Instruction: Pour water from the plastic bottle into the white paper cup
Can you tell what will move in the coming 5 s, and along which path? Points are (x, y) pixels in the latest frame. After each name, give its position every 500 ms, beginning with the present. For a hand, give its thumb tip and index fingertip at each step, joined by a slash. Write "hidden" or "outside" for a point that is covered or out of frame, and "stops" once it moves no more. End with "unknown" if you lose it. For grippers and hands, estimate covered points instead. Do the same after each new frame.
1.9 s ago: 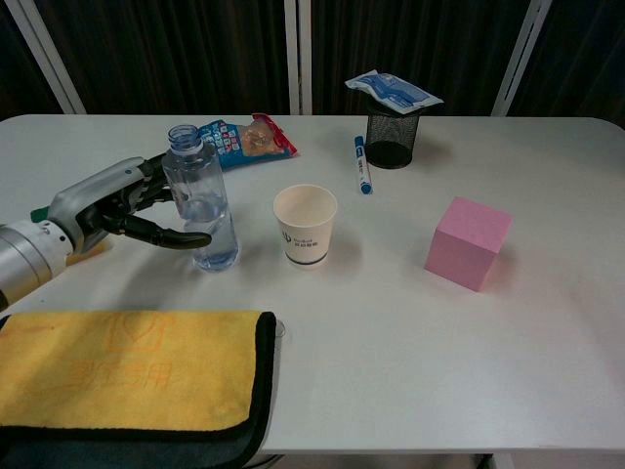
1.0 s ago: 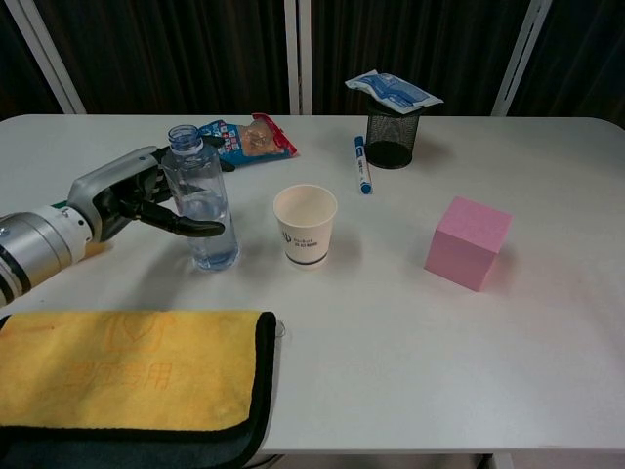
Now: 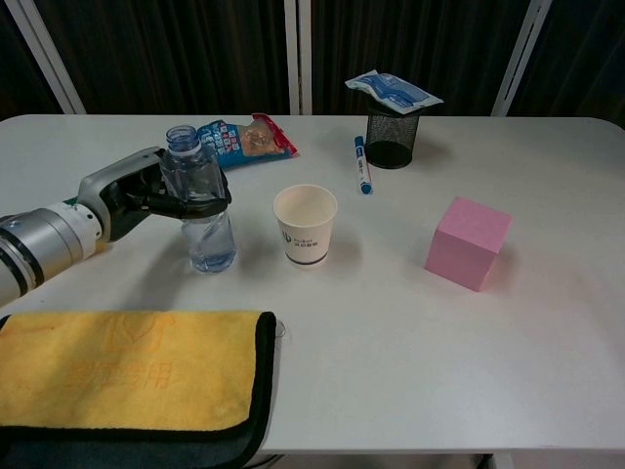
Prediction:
clear plastic water bottle: (198, 200) (193, 188) (187, 167) (195, 148) (211, 153) (231, 168) (239, 164) (239, 159) (241, 157) (244, 155) (243, 149)
five-fingered robot hand: (227, 204)/(219, 169) (223, 192)/(214, 154) (222, 180)/(215, 133) (233, 168)/(231, 115) (244, 180)/(256, 119) (263, 198)/(282, 137) (267, 196)/(293, 140) (262, 189)/(296, 136) (260, 185)/(300, 136) (262, 182)/(304, 133) (263, 176)/(303, 127)

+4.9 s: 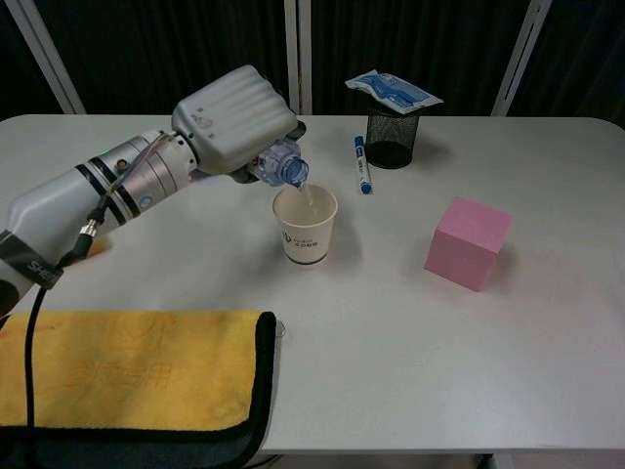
clear plastic water bottle: (243, 149) (243, 148) (253, 138) (236, 138) (194, 157) (181, 176) (181, 181) (180, 181) (179, 180) stops
five-fingered robot hand: (262, 177)/(304, 128) (267, 175)/(300, 121) (290, 165)/(303, 101) (275, 149)/(261, 101) (233, 159)/(213, 117) (218, 175)/(198, 135) (217, 181)/(208, 135) (217, 184)/(215, 127) (212, 185)/(194, 105) (182, 182)/(160, 95) (124, 178)/(99, 82)

